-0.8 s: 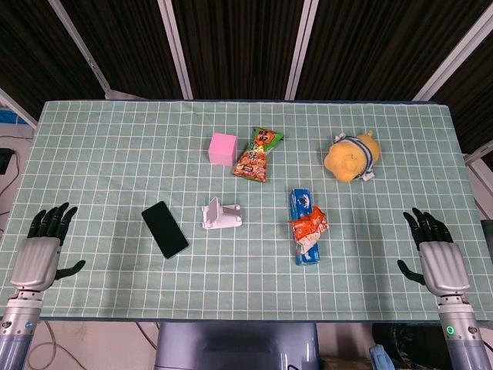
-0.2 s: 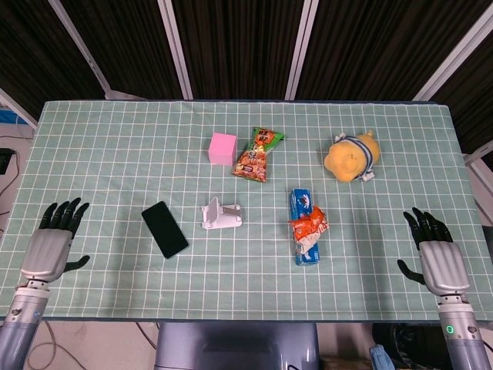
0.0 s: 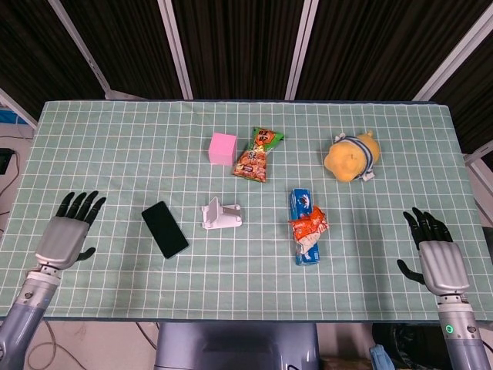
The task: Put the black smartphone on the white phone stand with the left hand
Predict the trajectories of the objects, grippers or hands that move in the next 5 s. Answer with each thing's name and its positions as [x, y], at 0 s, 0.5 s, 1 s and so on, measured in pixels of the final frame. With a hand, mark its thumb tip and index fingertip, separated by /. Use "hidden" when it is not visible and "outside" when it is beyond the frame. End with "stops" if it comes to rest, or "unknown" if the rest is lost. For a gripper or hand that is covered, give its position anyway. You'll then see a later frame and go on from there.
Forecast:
black smartphone: [165, 230] [165, 230] [165, 230] [165, 230] [165, 230] [165, 230] [165, 230] [165, 229] [166, 220] [173, 205] [191, 202]
left robot hand: [94, 249]/[105, 198] [124, 234]/[150, 199] [143, 236]/[169, 204] [148, 239]/[175, 212] [152, 242]/[179, 218] [153, 243]/[180, 218] [154, 243]/[180, 219] [154, 242]/[180, 218] [155, 235]/[181, 207] [169, 222]/[184, 190] [193, 219]/[196, 187]

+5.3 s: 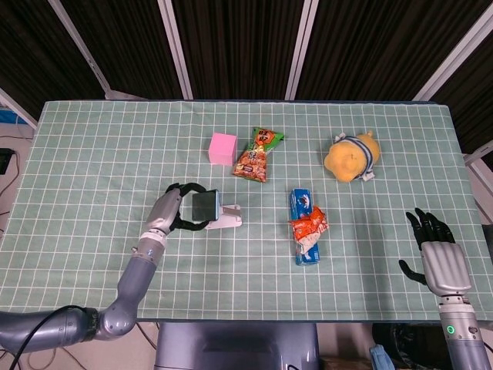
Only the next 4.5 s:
left robot hand: [208, 222]/[205, 190] [215, 221]/[213, 191] [216, 218]/[213, 192] [216, 218]/[213, 193] [215, 219]/[213, 195] [215, 221]/[213, 196] [214, 222]/[213, 197] [213, 221]/[212, 196] [209, 218]/[208, 189] [205, 218]/[203, 186]

